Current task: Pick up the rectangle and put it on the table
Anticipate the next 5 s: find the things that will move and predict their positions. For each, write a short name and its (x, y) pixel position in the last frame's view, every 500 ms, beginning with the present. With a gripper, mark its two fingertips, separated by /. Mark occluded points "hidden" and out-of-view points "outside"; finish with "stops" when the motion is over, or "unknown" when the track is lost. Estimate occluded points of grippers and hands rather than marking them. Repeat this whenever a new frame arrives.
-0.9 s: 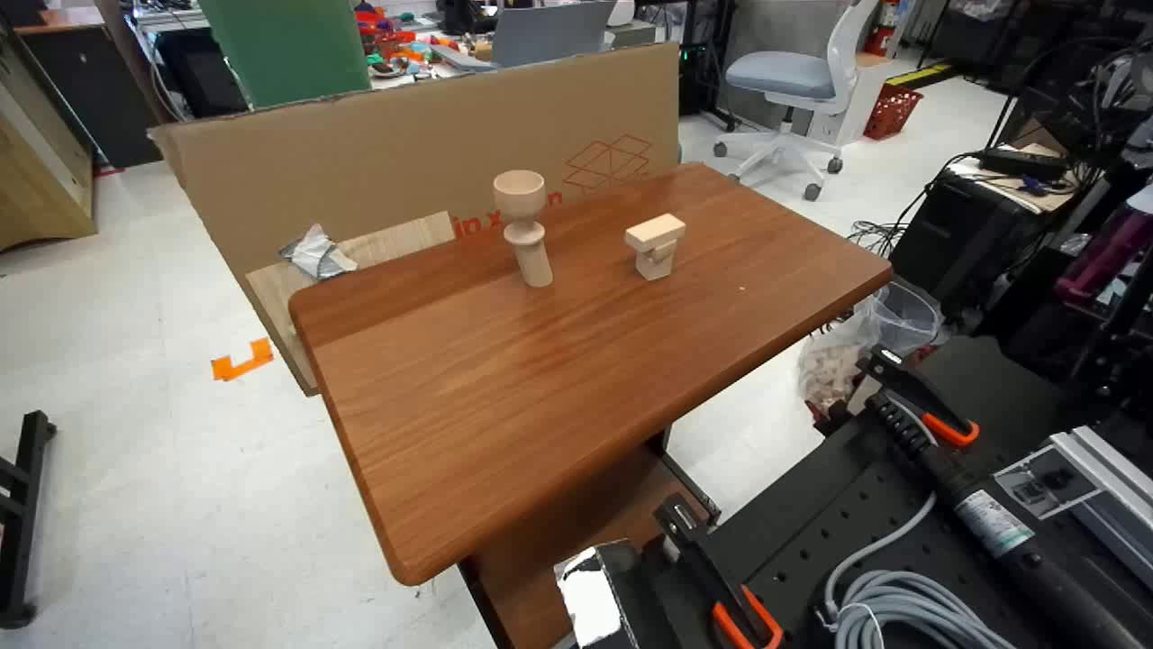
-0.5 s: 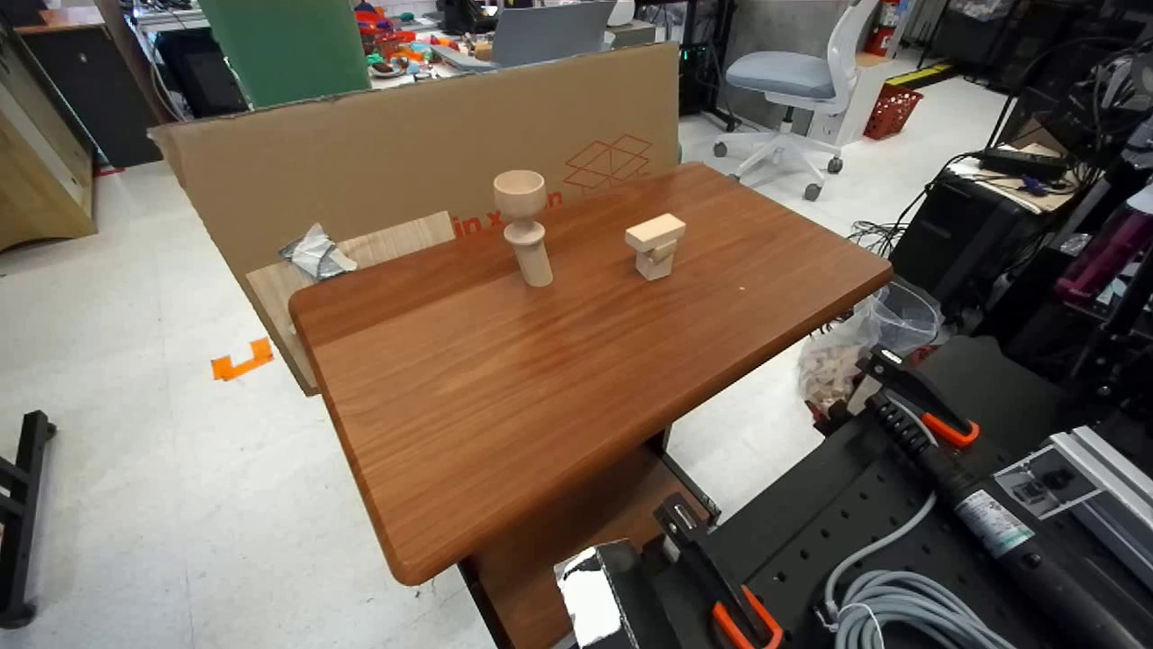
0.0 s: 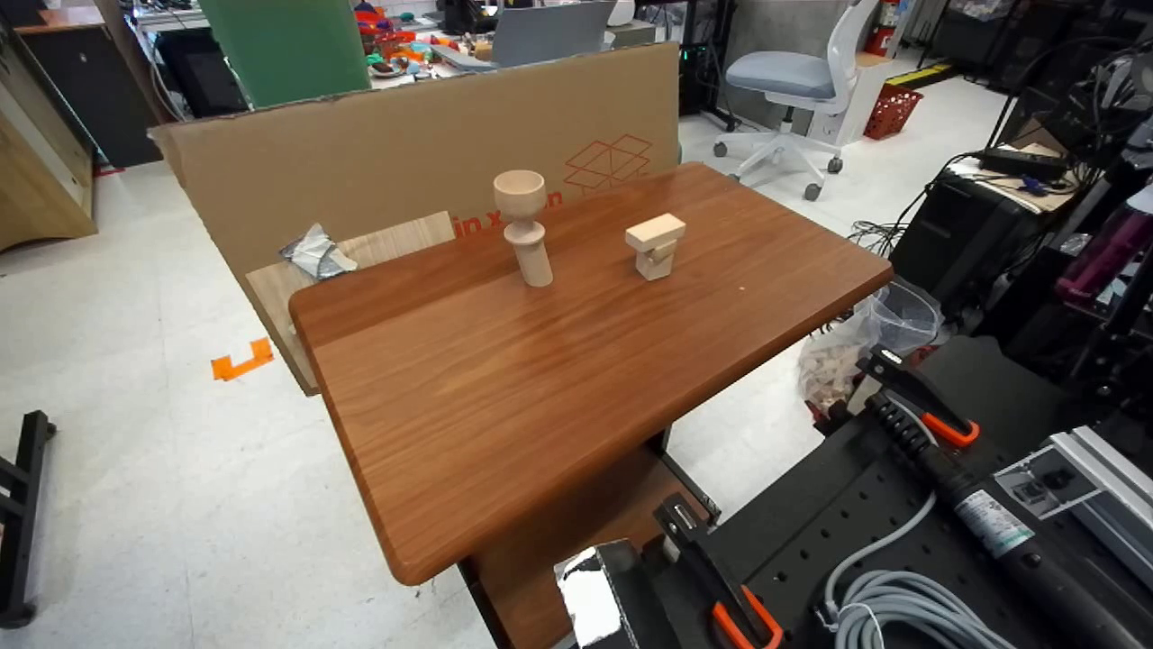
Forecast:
rectangular wooden block: (654, 233) (654, 233) (654, 233) (654, 233) (654, 233) (654, 233) (654, 233) (655, 233) (656, 233) (659, 193) (683, 150)
gripper: outside outside (779, 64)/(686, 69) (730, 119)/(653, 140) (702, 181)/(638, 210) (689, 200)/(629, 231) (687, 204)/(628, 235) (684, 205)/(627, 235) (675, 217)/(634, 239) (674, 194)/(632, 215) (707, 128)/(664, 144)

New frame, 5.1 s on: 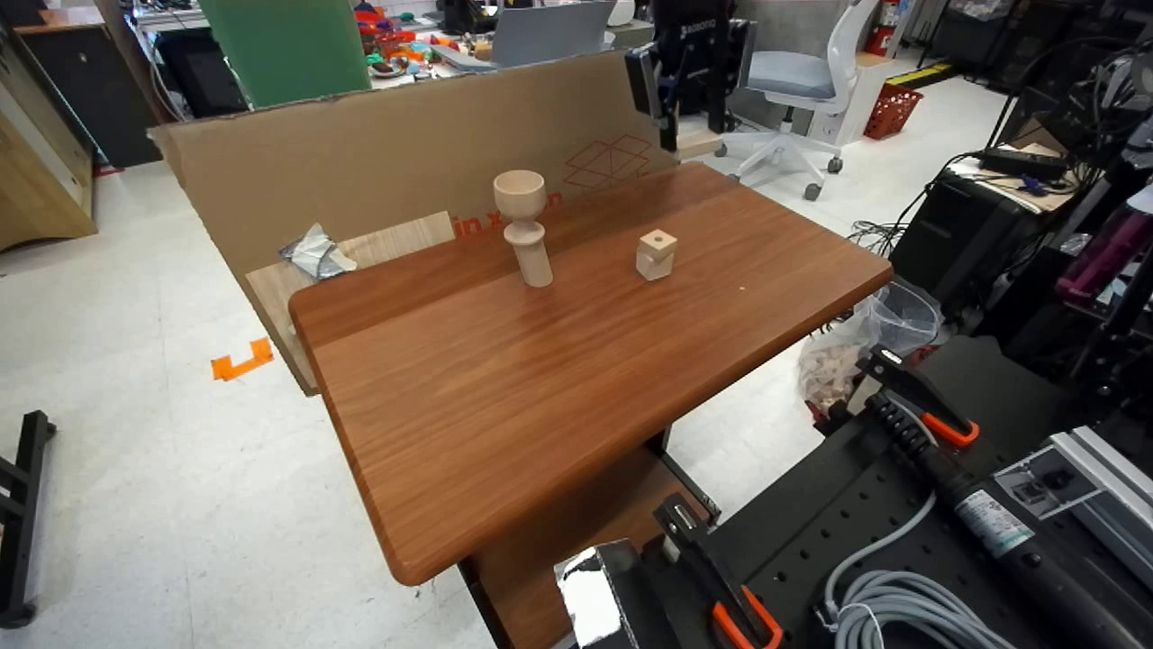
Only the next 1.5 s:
rectangular wooden block: (694, 144) (701, 180) (685, 197) (682, 203)
gripper: (716, 133)/(673, 149) (721, 169)/(682, 186) (702, 184)/(666, 202) (701, 189)/(663, 207)

